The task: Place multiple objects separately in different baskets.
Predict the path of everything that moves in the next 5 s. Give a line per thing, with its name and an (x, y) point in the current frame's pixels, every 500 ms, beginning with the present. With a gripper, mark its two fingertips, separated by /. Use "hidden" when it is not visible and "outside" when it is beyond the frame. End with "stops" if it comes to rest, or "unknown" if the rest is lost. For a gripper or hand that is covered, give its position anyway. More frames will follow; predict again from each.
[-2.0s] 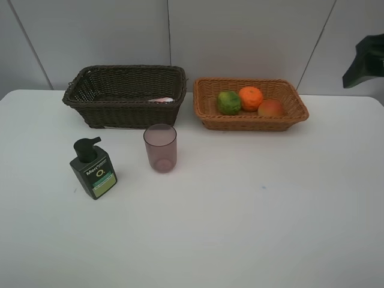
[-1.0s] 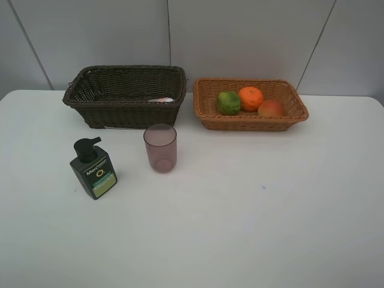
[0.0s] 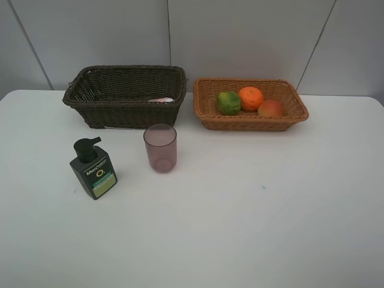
dark pump bottle with green label: (94, 169) (94, 169) (94, 169) (94, 169) (94, 169) (94, 169) (94, 169) (94, 169) (94, 169) (94, 169) (95, 157)
left gripper: outside outside outside outside outside (52, 124)/(74, 140) (79, 148)/(96, 164) (85, 159)/(106, 175) (90, 163)/(113, 177) (91, 160)/(110, 172) (91, 146)/(110, 156)

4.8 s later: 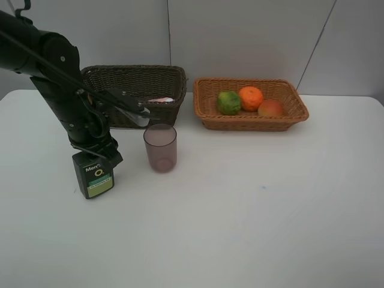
dark pump bottle with green label: (94, 169) (98, 133) (116, 59) (117, 65) (118, 72) (119, 79) (121, 86) stops
left gripper: (91, 159)/(109, 169) (90, 117)/(114, 126) (102, 43)/(131, 48) (106, 56)/(127, 58) (108, 64)/(126, 66) (109, 71)/(126, 73) (110, 78)/(127, 81) (117, 81)/(145, 87) (131, 91)/(165, 101) (159, 119)/(186, 135) (164, 135)/(189, 153)

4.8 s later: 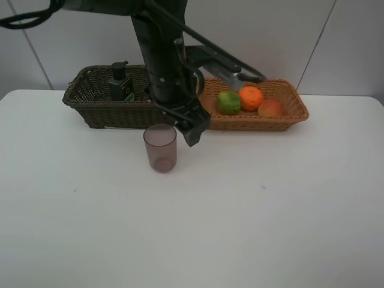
translucent pink cup: (160, 148) (160, 148) (160, 148) (161, 150) (161, 151) (161, 151) (161, 139) (161, 115) (157, 84) (142, 49) (150, 66)
left gripper: (165, 128)/(191, 146) (163, 145)/(186, 164) (161, 157)/(181, 177) (162, 158)/(178, 175) (162, 159)/(176, 174) (162, 159)/(176, 174) (163, 145)/(178, 159) (164, 116)/(180, 128) (160, 83)/(178, 93) (147, 50)/(164, 59) (155, 69)/(171, 78)

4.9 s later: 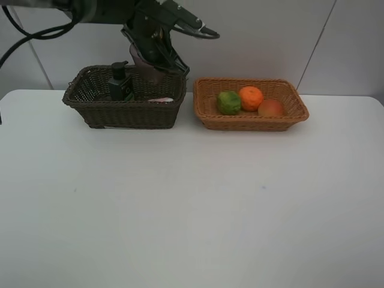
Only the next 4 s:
translucent pink cup: (149, 62) (154, 79) (156, 84) (159, 86) stops
left gripper: (154, 65)/(170, 74) (159, 80)/(174, 90) (148, 73)/(169, 83) (134, 61)/(162, 71) (97, 51)/(133, 60) (35, 51)/(78, 55) outside outside outside

